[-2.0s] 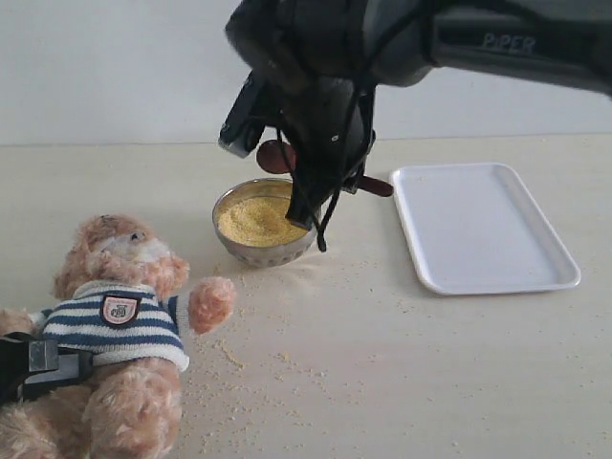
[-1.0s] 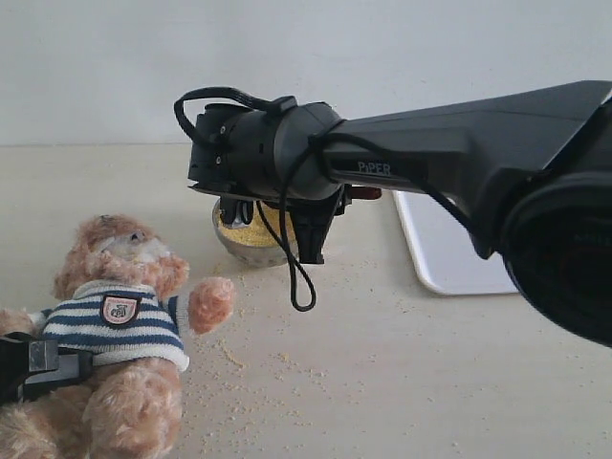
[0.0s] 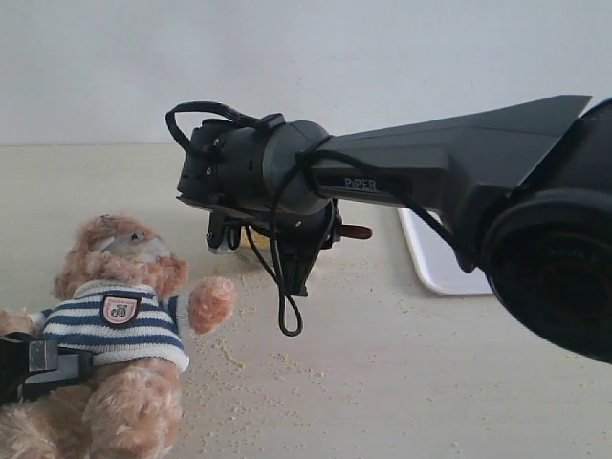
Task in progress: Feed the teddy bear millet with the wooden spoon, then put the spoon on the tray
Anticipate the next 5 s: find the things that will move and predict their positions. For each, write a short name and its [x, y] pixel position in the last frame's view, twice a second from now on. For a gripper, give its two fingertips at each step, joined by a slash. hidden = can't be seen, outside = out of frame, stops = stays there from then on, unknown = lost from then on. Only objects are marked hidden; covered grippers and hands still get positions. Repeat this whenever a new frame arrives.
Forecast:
dark wooden spoon: [302, 229] [302, 233] [299, 233] [295, 241] [284, 220] [265, 204] [245, 201] [198, 213] [186, 246] [187, 250] [182, 247]
right gripper: [324, 240]/[328, 225] [323, 243]/[327, 228] [320, 245]/[324, 229] [315, 254]/[320, 238] [304, 238]/[311, 222] [286, 228]/[295, 213] [268, 229]/[278, 216] [230, 245]/[241, 230] [217, 271]/[227, 255] [211, 267]/[219, 250] [207, 263]/[214, 245]

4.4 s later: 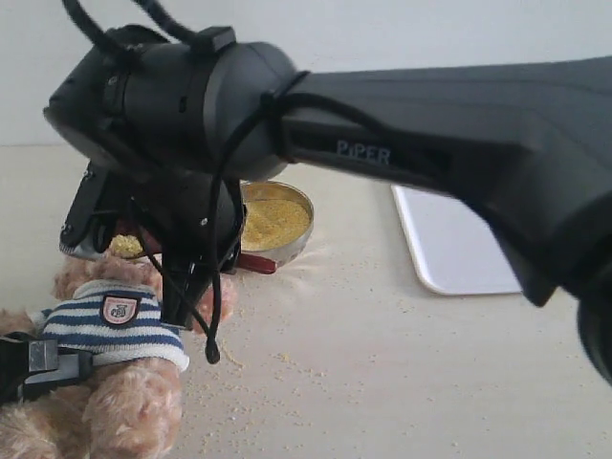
dark wooden spoon: [187, 251] [183, 247] [179, 245] [178, 244] [174, 242] [159, 240] [145, 238] [135, 234] [130, 228] [185, 205] [362, 190]
right gripper: [212, 268]/[220, 251] [208, 264]/[215, 246] [204, 260]/[210, 242] [202, 258]/[207, 240] [198, 258]/[204, 240] [184, 263]/[192, 246] [170, 269]/[180, 251] [160, 270]/[172, 252] [154, 268]/[166, 251] [207, 240]/[219, 224] [375, 224]/[388, 215]

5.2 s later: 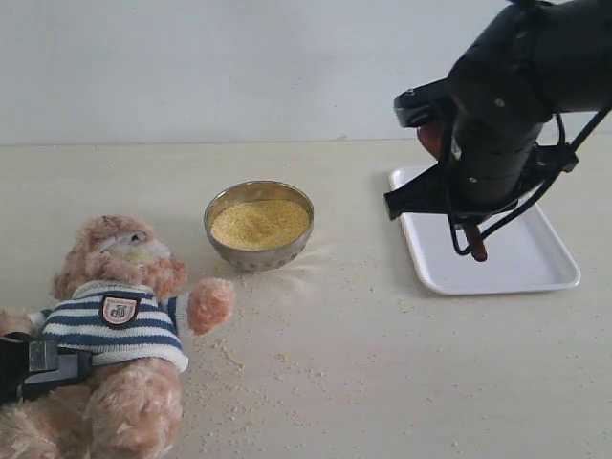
dark wooden spoon: [453, 189] [469, 201] [461, 218] [450, 228] stops
right gripper: [460, 226]/[475, 221] [473, 236]/[488, 232] [466, 252]/[482, 248] [442, 251]/[475, 244] [455, 220]/[481, 216] [524, 255]/[549, 258] [577, 301]/[602, 305] outside outside outside outside

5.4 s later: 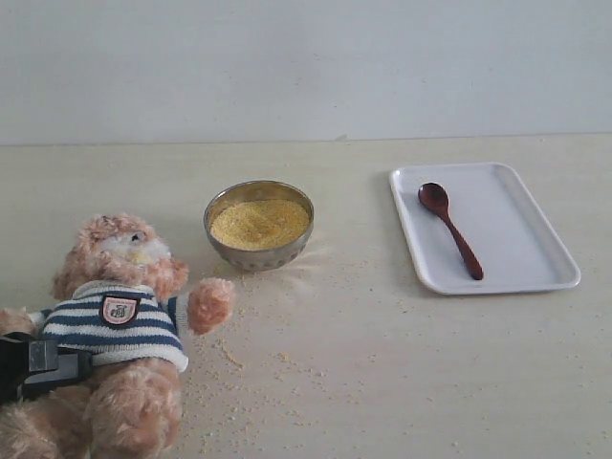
teddy bear in striped sweater: [111, 340] [111, 340] [111, 340] [106, 340] [98, 343] [112, 341] [113, 340] [108, 342] stops
left gripper: [93, 363]/[76, 384] [93, 363]/[76, 384] [93, 363]/[76, 384] [87, 363]/[71, 384] [81, 368]/[65, 387] [107, 378]/[86, 394] [92, 326]/[70, 347] [45, 318]/[29, 336] [10, 323]/[1, 336] [6, 323]/[0, 335] outside

